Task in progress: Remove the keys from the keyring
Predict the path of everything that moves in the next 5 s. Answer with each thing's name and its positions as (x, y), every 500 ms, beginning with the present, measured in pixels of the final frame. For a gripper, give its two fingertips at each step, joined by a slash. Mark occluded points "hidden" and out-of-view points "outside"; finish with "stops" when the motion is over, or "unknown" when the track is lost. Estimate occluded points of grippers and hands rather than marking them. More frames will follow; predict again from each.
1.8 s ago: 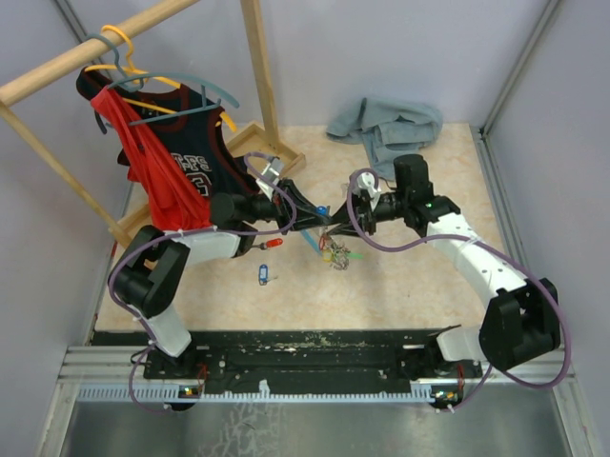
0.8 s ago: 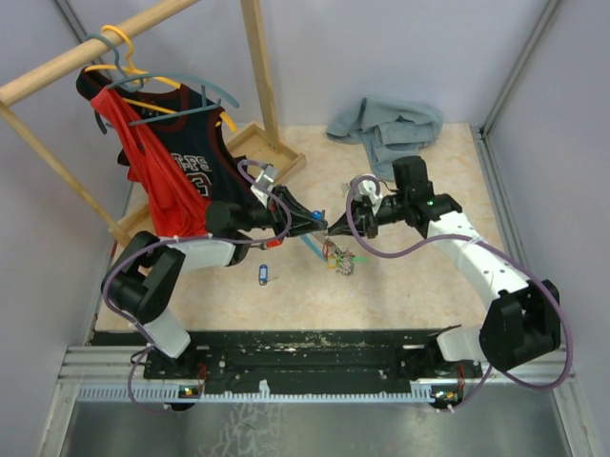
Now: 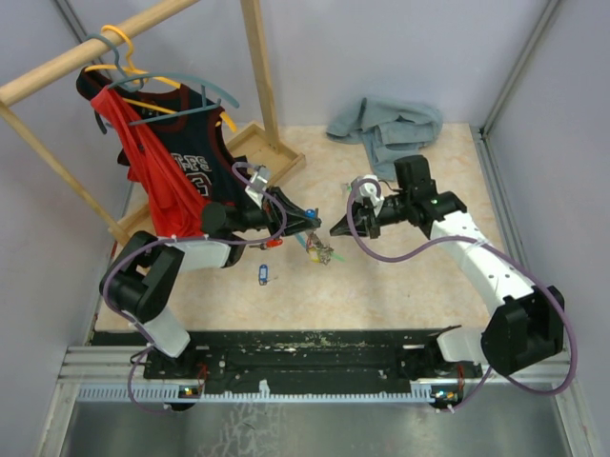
key with blue head: (312, 213) (309, 210) (309, 203) (309, 198) (312, 203) (314, 206) (313, 206) (310, 207) (304, 208) stops
robot's left gripper: (320, 222)/(320, 222) (320, 222)/(320, 222) (316, 207)/(316, 207) (320, 202)/(320, 202) (322, 207)/(322, 207) (324, 211)/(324, 211) (324, 211)/(324, 211) (320, 212)/(320, 212) (314, 214)/(314, 214) (311, 209)/(311, 209) (308, 203)/(308, 203)
robot's right gripper: (329, 233)/(329, 232) (323, 235)/(322, 230) (321, 230)/(320, 222) (321, 226)/(321, 217) (325, 220)/(326, 210) (324, 221)/(324, 215) (322, 220)/(322, 218) (322, 222)/(322, 221) (323, 219)/(323, 219) (323, 219)/(323, 218) (319, 233)/(319, 233)

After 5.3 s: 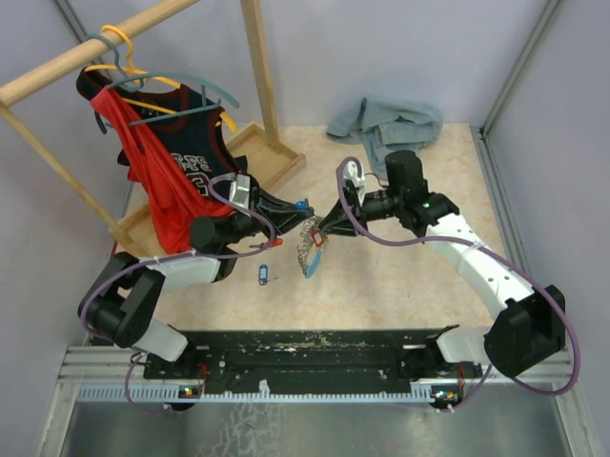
robot's right gripper: (319, 230)/(319, 227) (317, 227)/(317, 220) (316, 227)/(316, 220) (314, 228)/(315, 220) (312, 230)/(313, 221) (314, 227)/(315, 221) (314, 230)/(315, 223) (314, 232)/(315, 222) (314, 230)/(316, 220) (314, 227)/(316, 217) (315, 223)/(317, 214)

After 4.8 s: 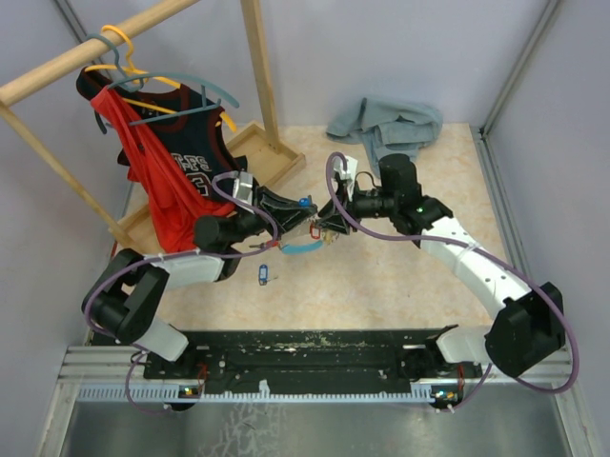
large keyring with blue handle and tagged keys: (306, 235) (304, 236) (302, 236) (304, 236) (306, 236) (314, 238) (324, 235) (318, 239) (317, 240) (301, 241) (299, 243)
key with blue head: (305, 202) (304, 200) (303, 199) (305, 200) (305, 200) (303, 201) (295, 205) (294, 216) (290, 214) (289, 208) (293, 209)
robot's left gripper: (317, 208)/(317, 208) (315, 206)/(315, 206) (315, 204)/(315, 204) (317, 205)/(317, 205) (318, 205)/(318, 205) (316, 206)/(316, 206) (307, 210)/(307, 210) (305, 220)/(305, 220) (302, 219)/(302, 219) (300, 210)/(300, 210) (304, 213)/(304, 213)
robot's right gripper: (315, 224)/(317, 215) (315, 222)/(317, 213) (316, 220)/(318, 210) (315, 221)/(317, 211) (315, 217)/(317, 209) (315, 213)/(315, 212) (315, 211)/(315, 211) (315, 215)/(315, 214) (315, 214)/(315, 213) (315, 213)/(315, 212) (315, 222)/(318, 207)

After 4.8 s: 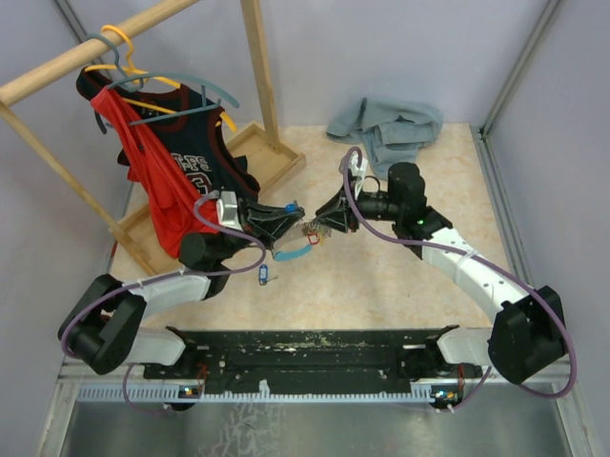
large keyring with blue handle and tagged keys: (297, 240) (302, 248) (309, 247) (316, 245) (317, 247) (315, 252) (312, 254) (317, 250) (309, 253) (303, 258) (305, 264)
key with blue head: (292, 208) (294, 210) (295, 211) (296, 211) (296, 213) (297, 214) (296, 213) (291, 215) (290, 216) (290, 220) (293, 226)
robot's left gripper: (303, 210)/(303, 210) (305, 214)/(305, 214) (306, 214)/(306, 214) (307, 216)/(307, 216) (308, 218)/(308, 218) (309, 220)/(309, 220) (308, 218)/(308, 218) (302, 219)/(302, 219) (299, 219)/(299, 219) (300, 223)/(300, 223) (304, 232)/(304, 232)
robot's right gripper: (314, 218)/(316, 212) (316, 231)/(316, 213) (310, 226)/(311, 211) (310, 224)/(311, 216) (309, 228)/(310, 219) (309, 229)/(308, 223) (307, 231)/(307, 231) (312, 228)/(312, 227) (310, 229)/(310, 229) (311, 241)/(310, 234) (319, 248)/(315, 235)

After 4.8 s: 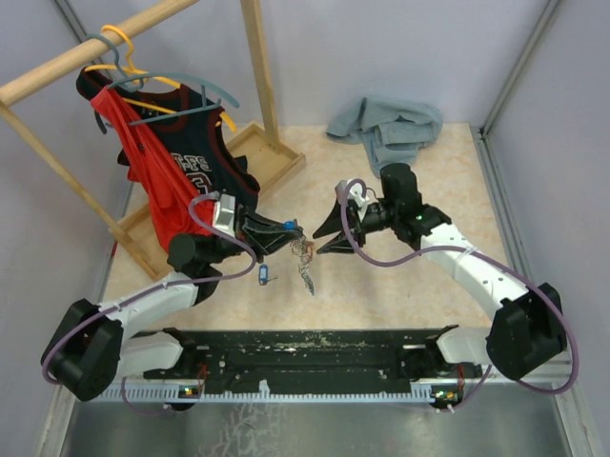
large keyring with blue handle and tagged keys: (304, 263) (308, 265) (309, 265) (308, 262) (306, 260) (302, 258) (305, 256) (314, 260) (316, 267) (314, 271) (312, 272)
key with blue head: (291, 225) (297, 228) (302, 229) (302, 225) (302, 223) (300, 220) (300, 220) (298, 224) (292, 235) (291, 244) (291, 244)
robot's left gripper: (302, 230)/(302, 230) (310, 234)/(310, 234) (311, 235)/(311, 235) (311, 230)/(311, 230) (312, 228)/(312, 228) (310, 224)/(310, 224) (310, 224)/(310, 224) (310, 225)/(310, 225) (300, 237)/(300, 237) (302, 248)/(302, 248) (299, 245)/(299, 245)
robot's right gripper: (316, 250)/(312, 237) (321, 246)/(319, 238) (314, 243)/(312, 236) (310, 241)/(309, 234) (309, 237)/(308, 231) (308, 238)/(308, 231) (307, 233)/(307, 229) (307, 237)/(307, 237) (309, 245)/(309, 244) (310, 250)/(310, 250) (311, 253)/(311, 252)

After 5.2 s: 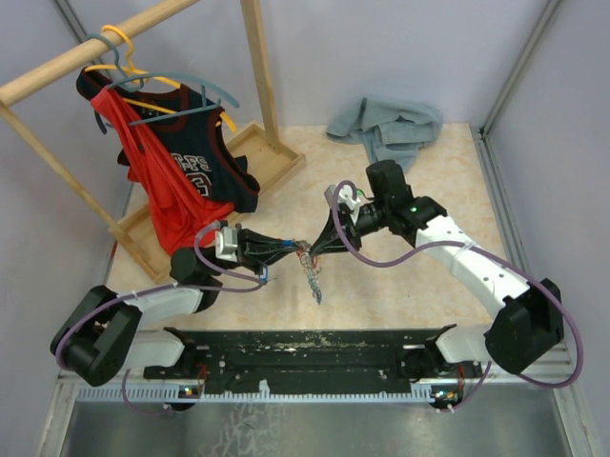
large keyring with blue handle and tagged keys: (311, 272) (309, 274) (307, 274) (307, 267) (300, 270) (295, 275) (295, 273) (298, 274) (302, 273) (304, 273) (307, 280)
key with blue head: (289, 243) (287, 243) (288, 243) (291, 240) (288, 239) (290, 243) (294, 245) (297, 244) (298, 241) (297, 241) (304, 253)
robot's left gripper: (298, 244)/(298, 244) (296, 244)/(296, 244) (297, 245)/(297, 245) (301, 242)/(301, 242) (299, 239)/(299, 239) (301, 247)/(301, 247) (304, 248)/(304, 248) (308, 248)/(308, 248) (309, 246)/(309, 246) (310, 246)/(310, 246) (301, 240)/(302, 257)
robot's right gripper: (309, 254)/(309, 253) (307, 255)/(307, 255) (303, 256)/(303, 255) (301, 253)/(301, 252) (304, 258)/(302, 251) (312, 259)/(307, 244) (311, 253)/(305, 236) (302, 251)/(297, 238) (297, 246)/(296, 240) (295, 242)/(295, 240) (300, 250)/(299, 249)

